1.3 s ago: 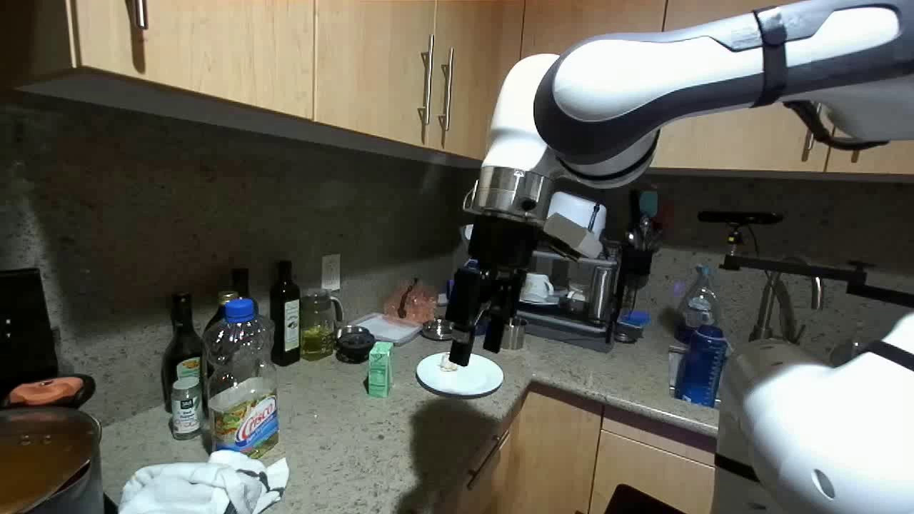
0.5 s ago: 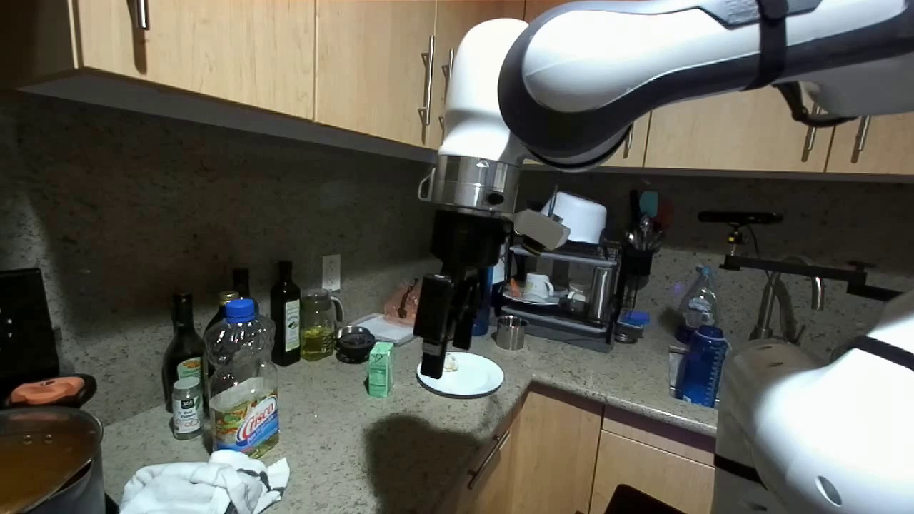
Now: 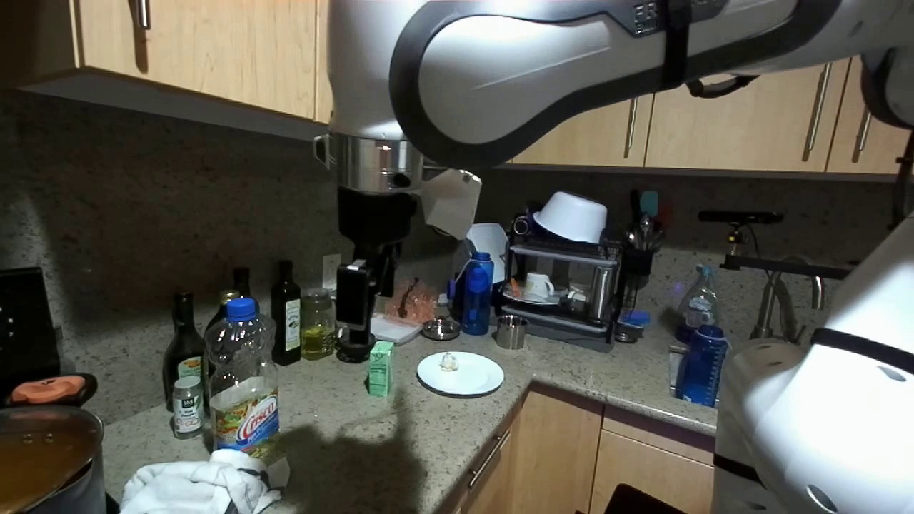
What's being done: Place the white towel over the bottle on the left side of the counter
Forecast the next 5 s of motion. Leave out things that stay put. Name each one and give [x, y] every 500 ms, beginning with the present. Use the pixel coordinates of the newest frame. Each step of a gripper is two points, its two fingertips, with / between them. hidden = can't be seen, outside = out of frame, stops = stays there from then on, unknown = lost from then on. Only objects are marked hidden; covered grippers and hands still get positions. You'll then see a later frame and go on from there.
gripper: [381, 297]/[359, 339] [360, 279]/[338, 323] [309, 313]/[283, 361] [242, 381]/[213, 435] [228, 430]/[196, 490] [223, 466]/outside [211, 472]/outside [236, 471]/outside [236, 475]/outside [219, 452]/[190, 506] [233, 445]/[205, 495]

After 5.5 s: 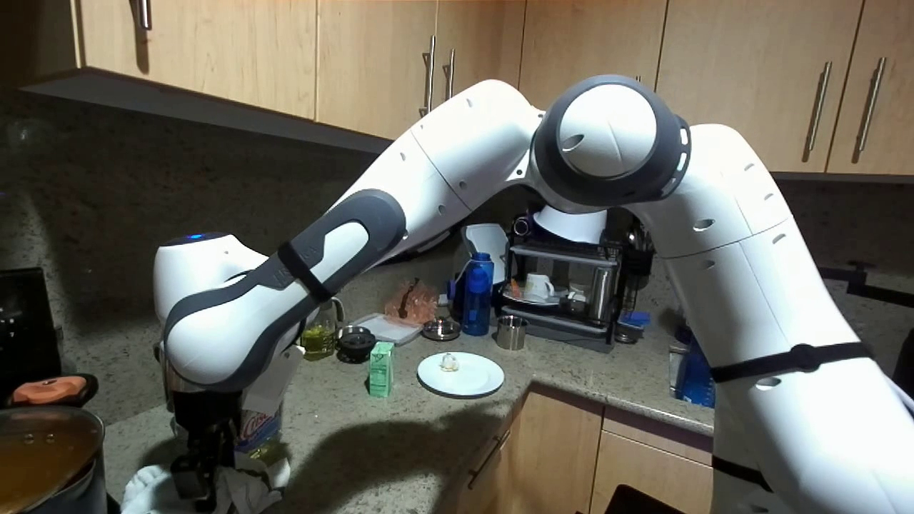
white towel with dark stripes: [203, 488] [201, 484] [191, 463] [171, 428] [156, 394] [159, 387] [159, 375] [177, 357] [190, 344] [202, 332] [208, 327]
gripper: [227, 470]/[208, 505] [209, 468]/[206, 474] [196, 418]/[193, 422] [174, 349]/[171, 353] [180, 295]/[176, 298] [185, 282]/[181, 284] [184, 262]/[180, 265] [200, 251]/[196, 254] [212, 238]/[208, 240] [221, 233]/[218, 235] [233, 224]/[230, 227]

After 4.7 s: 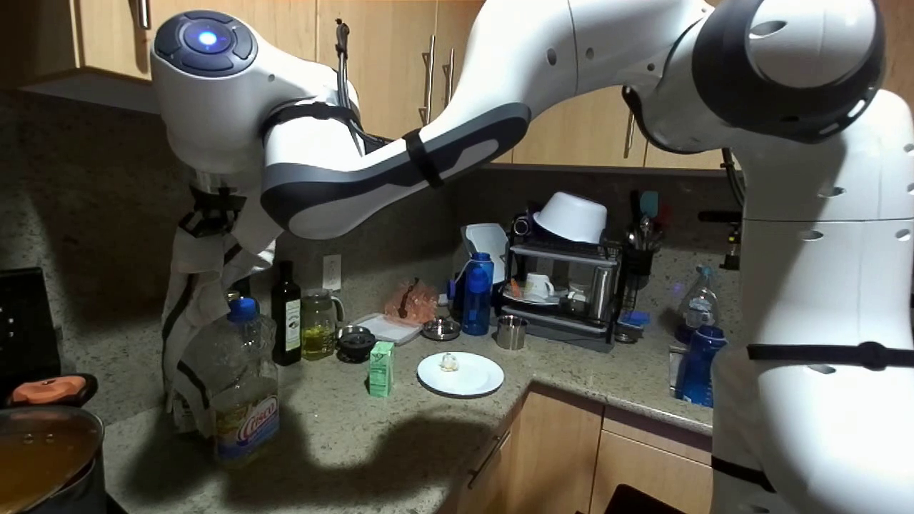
white towel with dark stripes: [208, 326] [208, 328] [208, 331] [197, 328] [191, 315] [218, 302] [220, 296] [241, 314] [236, 334] [246, 338] [252, 366]
gripper: [228, 225]/[225, 228] [238, 229]/[234, 232] [247, 234]/[243, 237] [217, 226]/[214, 229] [227, 202]/[224, 205] [250, 200]/[247, 202] [256, 187]/[253, 190] [301, 219]/[298, 222] [293, 263]/[290, 265] [305, 263]/[300, 267] [326, 252]/[294, 274]

